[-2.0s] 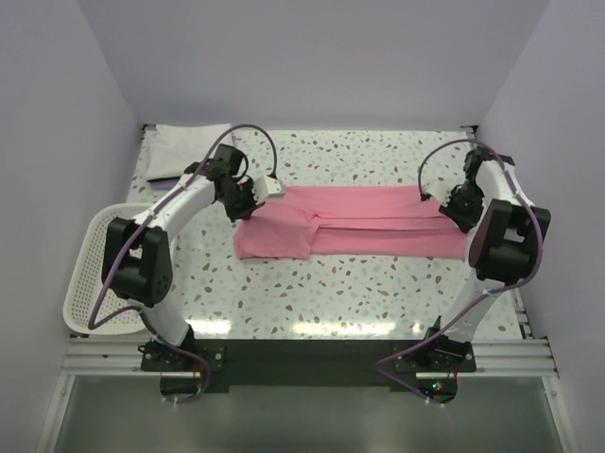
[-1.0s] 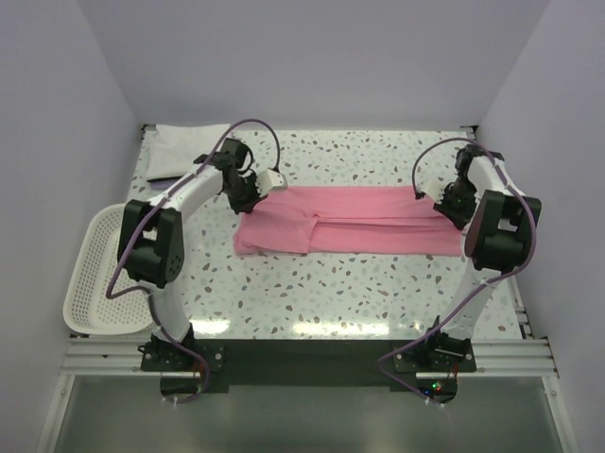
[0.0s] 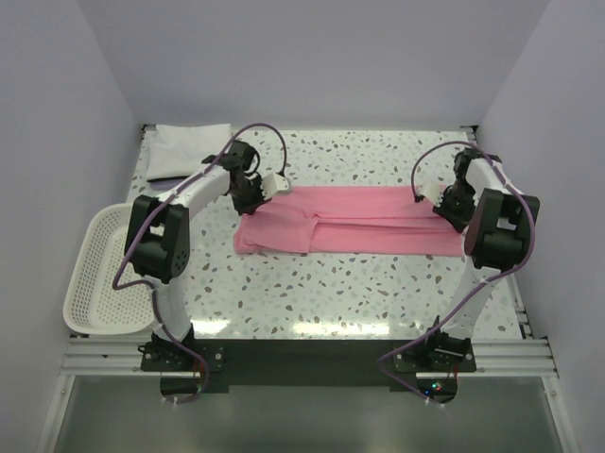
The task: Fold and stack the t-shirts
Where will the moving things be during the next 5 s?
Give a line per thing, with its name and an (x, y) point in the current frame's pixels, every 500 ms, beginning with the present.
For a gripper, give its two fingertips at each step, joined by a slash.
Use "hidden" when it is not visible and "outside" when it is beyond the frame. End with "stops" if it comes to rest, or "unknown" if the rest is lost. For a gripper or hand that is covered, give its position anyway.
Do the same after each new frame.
robot's left gripper: (252, 213)/(252, 213) (249, 218)/(249, 218) (240, 236)/(240, 236) (247, 224)/(247, 224) (248, 218)/(248, 218) (247, 218)/(247, 218) (234, 203)/(239, 211) (231, 247)/(238, 257) (237, 244)/(237, 244) (234, 238)/(235, 238) (233, 228)/(239, 235)
robot's right gripper: (459, 230)/(459, 230) (460, 238)/(460, 238) (469, 252)/(469, 252) (467, 240)/(467, 240) (464, 231)/(464, 231) (458, 230)/(458, 230) (457, 230)/(461, 222) (443, 253)/(448, 248) (440, 259)/(445, 255) (443, 259)/(449, 254) (425, 236)/(431, 230)

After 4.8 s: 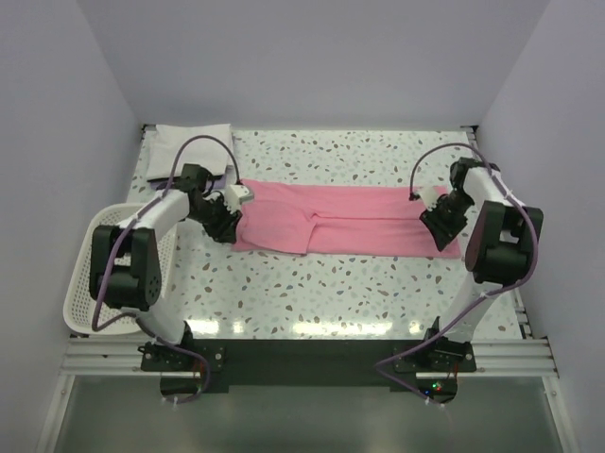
pink t-shirt: (344, 220) (344, 220) (344, 220) (344, 220) (344, 220) (344, 220) (344, 220) (344, 220) (344, 220) (344, 220) (353, 211)
robot's left gripper: (231, 235)/(236, 242) (241, 242)/(247, 248) (243, 242)/(251, 246) (247, 237)/(254, 239) (249, 238)/(254, 239) (252, 226)/(254, 226) (257, 204)/(258, 204) (259, 199)/(260, 199) (249, 199)/(255, 201) (261, 221)/(267, 226) (262, 221)/(267, 225)
robot's right gripper: (438, 249)/(444, 243) (371, 234)/(377, 229) (322, 241)/(331, 239) (301, 249)/(311, 249) (299, 249)/(305, 249) (300, 242)/(300, 242) (312, 213)/(312, 213) (312, 208)/(312, 208) (315, 208)/(323, 208) (371, 210)/(379, 208) (409, 245)/(417, 240)

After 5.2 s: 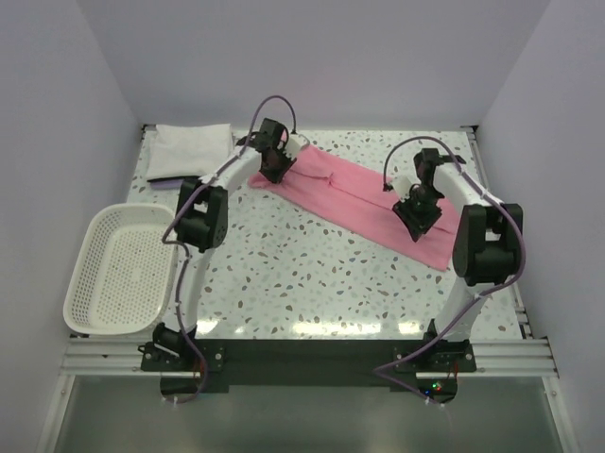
pink t-shirt: (362, 202) (356, 201) (348, 220) (339, 235) (336, 234) (334, 233) (333, 233) (329, 229) (322, 219) (320, 212) (320, 212)
robot's left gripper: (275, 178)/(279, 181) (272, 135)/(284, 143) (251, 160)/(261, 165) (261, 182)/(269, 186) (285, 185)/(290, 187) (303, 165)/(309, 169) (299, 150)/(303, 153) (294, 204)/(297, 205) (285, 185)/(287, 186) (277, 173)/(288, 180) (264, 156)/(275, 193)
robot's right gripper: (414, 240)/(421, 233) (410, 250)/(413, 247) (381, 278)/(381, 277) (297, 284)/(299, 279) (355, 241)/(359, 238) (357, 238)/(362, 236) (348, 201)/(353, 198) (348, 199)/(352, 197) (344, 188)/(348, 186) (340, 183)/(355, 176) (359, 170)/(379, 137)

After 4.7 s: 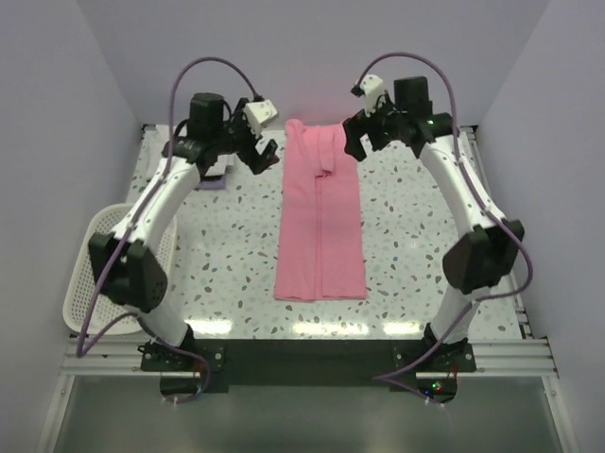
pink t-shirt: (320, 212) (320, 212) (320, 212) (320, 212) (321, 218) (321, 221) (321, 205) (320, 195) stops
robot's left gripper: (261, 134)/(280, 159) (278, 237)/(276, 270) (280, 286)/(275, 301) (283, 292)/(279, 303) (289, 309)/(289, 309) (292, 270)/(292, 270) (293, 223)/(293, 223) (291, 194)/(291, 194) (289, 194)/(289, 194) (289, 182)/(290, 191) (271, 195)/(273, 208)
robot's right gripper: (346, 150)/(369, 131) (352, 262)/(354, 230) (358, 305)/(354, 291) (357, 303)/(353, 293) (353, 305)/(353, 305) (358, 293)/(358, 293) (353, 238)/(353, 238) (348, 202)/(348, 202) (345, 201)/(345, 201) (349, 202)/(348, 190) (352, 221)/(352, 211)

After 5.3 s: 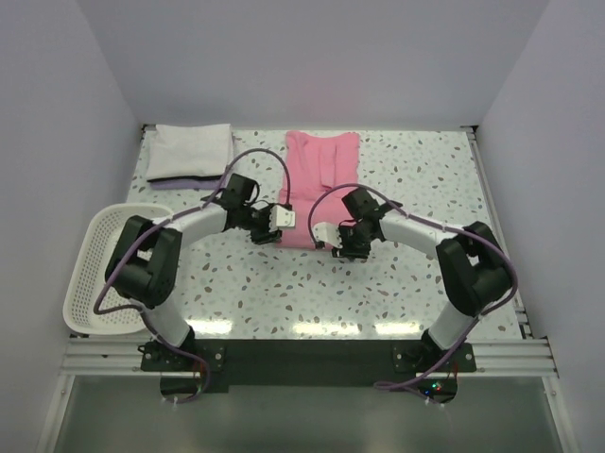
pink t-shirt: (320, 192) (320, 192) (320, 186) (321, 176) (332, 228) (332, 235) (327, 239) (325, 278) (328, 289) stops
robot's left gripper: (281, 229)/(281, 241) (282, 238)/(281, 249) (280, 243)/(280, 243) (284, 201)/(284, 201) (279, 272)/(279, 272) (292, 222)/(292, 222) (296, 214)/(296, 214) (279, 270)/(279, 271) (303, 247)/(302, 259) (324, 260)/(321, 275) (326, 271)/(326, 271)
robot's right gripper: (349, 258)/(348, 249) (348, 249)/(348, 245) (349, 247)/(349, 247) (355, 210)/(355, 210) (370, 268)/(370, 268) (374, 232)/(374, 232) (361, 221)/(361, 221) (358, 271)/(358, 271) (349, 246)/(352, 241) (332, 256)/(336, 254) (332, 260)/(334, 259)

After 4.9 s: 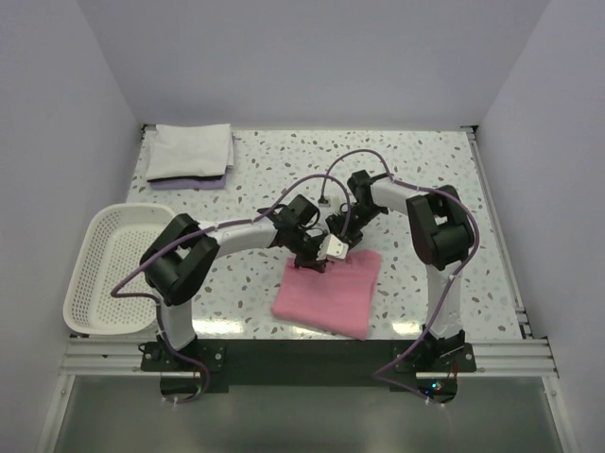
pink t-shirt: (328, 291) (329, 290) (329, 284) (329, 283) (330, 281) (330, 280) (330, 280) (331, 278) (334, 276) (339, 264) (337, 247)
robot's left gripper: (324, 271)/(324, 272) (332, 259)/(332, 259) (330, 245)/(330, 245) (326, 237)/(325, 247) (299, 223)/(299, 238) (300, 231)/(301, 244) (303, 240)/(304, 247) (304, 244)/(304, 246) (304, 244)/(304, 245) (305, 235)/(306, 236) (289, 204)/(295, 214)
robot's right gripper: (332, 260)/(334, 259) (331, 263)/(333, 262) (332, 265)/(332, 264) (335, 255)/(338, 253) (355, 230)/(360, 222) (366, 258)/(372, 250) (369, 261)/(373, 254) (372, 258)/(373, 257) (380, 247)/(380, 247) (382, 238)/(382, 238) (371, 212)/(381, 203)

